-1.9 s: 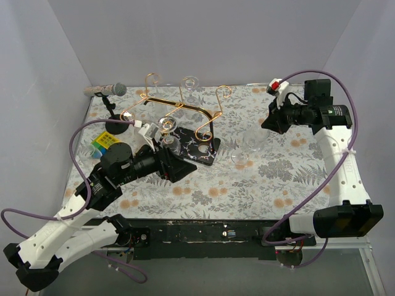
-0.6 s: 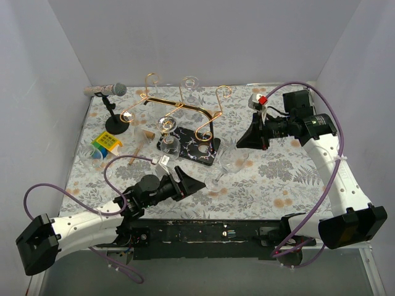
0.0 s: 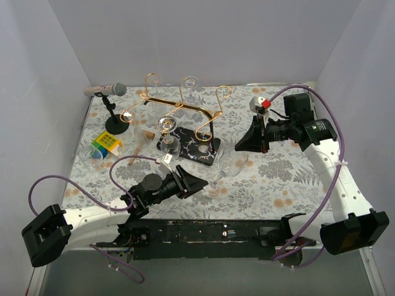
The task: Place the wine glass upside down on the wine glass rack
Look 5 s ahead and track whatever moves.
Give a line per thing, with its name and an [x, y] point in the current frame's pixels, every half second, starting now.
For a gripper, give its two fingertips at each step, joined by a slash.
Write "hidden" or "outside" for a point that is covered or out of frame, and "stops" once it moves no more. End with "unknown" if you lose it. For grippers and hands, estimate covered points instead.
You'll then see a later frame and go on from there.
clear wine glass: [229, 166] [228, 169] [226, 174] [220, 179] [217, 181] [225, 183] [233, 188] [235, 175] [231, 158] [230, 153] [232, 153]
robot's left gripper: [204, 186]/[207, 182] [206, 186]/[207, 184] [203, 187]/[204, 186] [196, 191]/[197, 191] [186, 189]/[187, 189] [189, 171]/[191, 171] [206, 164]/[207, 165] [216, 143]/[217, 145] [223, 141]/[223, 143] [229, 143]/[230, 144] [233, 144]/[234, 145]
robot's right gripper: [234, 147]/[234, 147] [233, 148]/[233, 148] [233, 155]/[233, 155] [234, 164]/[233, 153] [241, 166]/[241, 153] [246, 148]/[249, 138] [247, 137]/[250, 130] [249, 130]/[252, 127] [247, 133]/[249, 134] [246, 133]/[247, 135] [240, 136]/[241, 138]

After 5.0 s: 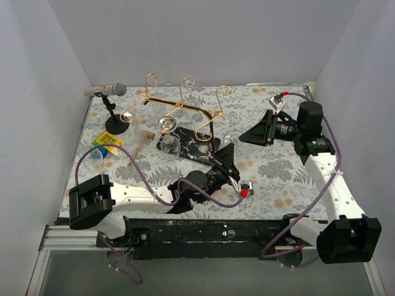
clear wine glass: [232, 153] [233, 151] [237, 142] [237, 123] [228, 111] [220, 99] [224, 99] [226, 99] stops
robot's left gripper: [233, 144]/[234, 145] [234, 145]/[234, 146] [235, 144]/[243, 163] [205, 109]/[229, 130] [191, 120]/[215, 138] [175, 123]/[199, 137] [170, 125]/[194, 137] [166, 127]/[190, 139] [166, 129]/[190, 140] [160, 132]/[185, 142] [144, 129]/[173, 133]
robot's right gripper: [240, 136]/[241, 138] [239, 137]/[239, 137] [246, 129]/[246, 129] [246, 111]/[246, 111] [236, 100]/[236, 100] [226, 88]/[226, 88] [228, 82]/[228, 82] [234, 90]/[234, 90] [234, 90]/[234, 92] [234, 90]/[235, 94] [237, 94]/[240, 99]

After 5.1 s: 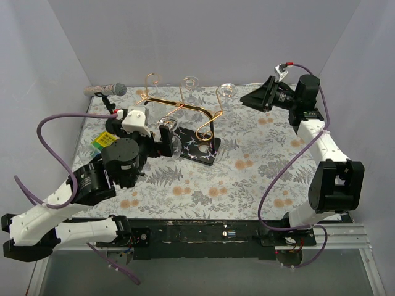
clear wine glass: [94, 160] hidden [94, 160] [94, 160] [94, 160] [96, 161] [103, 163] [121, 164] [142, 167] stops
robot's left gripper: [142, 126]/[171, 130] [109, 119]/[136, 112] [97, 135]/[120, 124] [86, 141]/[103, 132] [86, 146]/[94, 141] [95, 147]/[96, 146] [103, 148]/[105, 147] [126, 150]/[128, 149] [149, 156]/[151, 155] stops
robot's right gripper: [241, 98]/[243, 102] [253, 115]/[256, 113] [255, 136]/[260, 130] [254, 138]/[259, 131] [254, 138]/[259, 131] [254, 138]/[259, 132] [254, 138]/[259, 132] [254, 139]/[259, 132] stops

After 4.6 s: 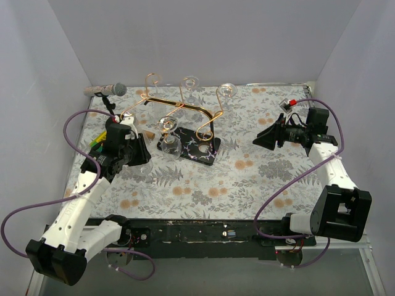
clear wine glass: [144, 169] [144, 169] [145, 168] [160, 166] [182, 164] [198, 162] [200, 160] [200, 160] [209, 177] [212, 169] [211, 150]
robot's left gripper: [144, 157]/[150, 156] [147, 156]/[151, 155] [149, 158]/[150, 158] [163, 157]/[164, 157] [182, 155]/[182, 155] [198, 155]/[198, 155] [200, 153]/[201, 154] [195, 154]/[202, 157] [169, 140]/[187, 148] [160, 135]/[182, 140] [147, 134]/[169, 139]
robot's right gripper: [253, 140]/[257, 135] [253, 140]/[257, 135] [253, 140]/[257, 135] [237, 152]/[239, 144] [222, 169]/[226, 165] [216, 170]/[221, 169] [215, 174]/[216, 174] [216, 171]/[216, 171] [228, 174]/[228, 174] [247, 139]/[247, 139] [227, 122]/[227, 122]

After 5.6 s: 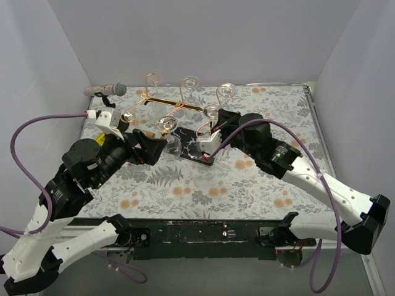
clear wine glass: [210, 128] [203, 133] [198, 142] [201, 145] [205, 146] [205, 147] [206, 147] [205, 147] [204, 149] [207, 149] [208, 149]
robot's left gripper: [144, 135]/[167, 139] [142, 135]/[164, 140] [141, 136]/[164, 140] [141, 136]/[164, 140] [142, 137]/[164, 141] [141, 140]/[162, 144] [141, 141]/[162, 145] [142, 140]/[163, 144] [139, 141]/[161, 146] [141, 146]/[162, 150] [138, 161]/[158, 162]
robot's right gripper: [219, 112]/[219, 112] [211, 115]/[211, 115] [205, 124]/[205, 124] [210, 128]/[210, 128] [214, 131]/[214, 131] [213, 133]/[213, 133] [215, 140]/[213, 131] [217, 144]/[215, 132] [226, 142]/[225, 129] [249, 133]/[252, 117] [264, 139]/[275, 119]

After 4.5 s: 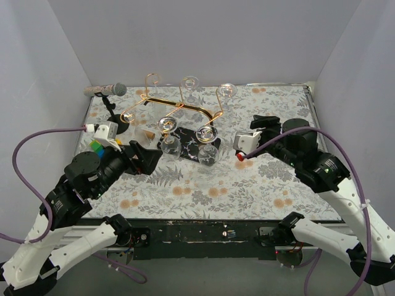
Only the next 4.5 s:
robot's left gripper: [141, 147]/[162, 150] [138, 162]/[158, 163] [137, 164]/[157, 163] [127, 163]/[147, 159] [124, 158]/[147, 154] [122, 156]/[146, 153] [120, 154]/[143, 149] [115, 154]/[137, 147] stops
robot's right gripper: [250, 133]/[253, 117] [264, 139]/[276, 119] [269, 144]/[285, 130] [273, 151]/[288, 143] [271, 151]/[287, 143] [271, 152]/[287, 144] [271, 151]/[287, 144] [271, 151]/[288, 142] [271, 151]/[288, 143] [275, 148]/[293, 143]

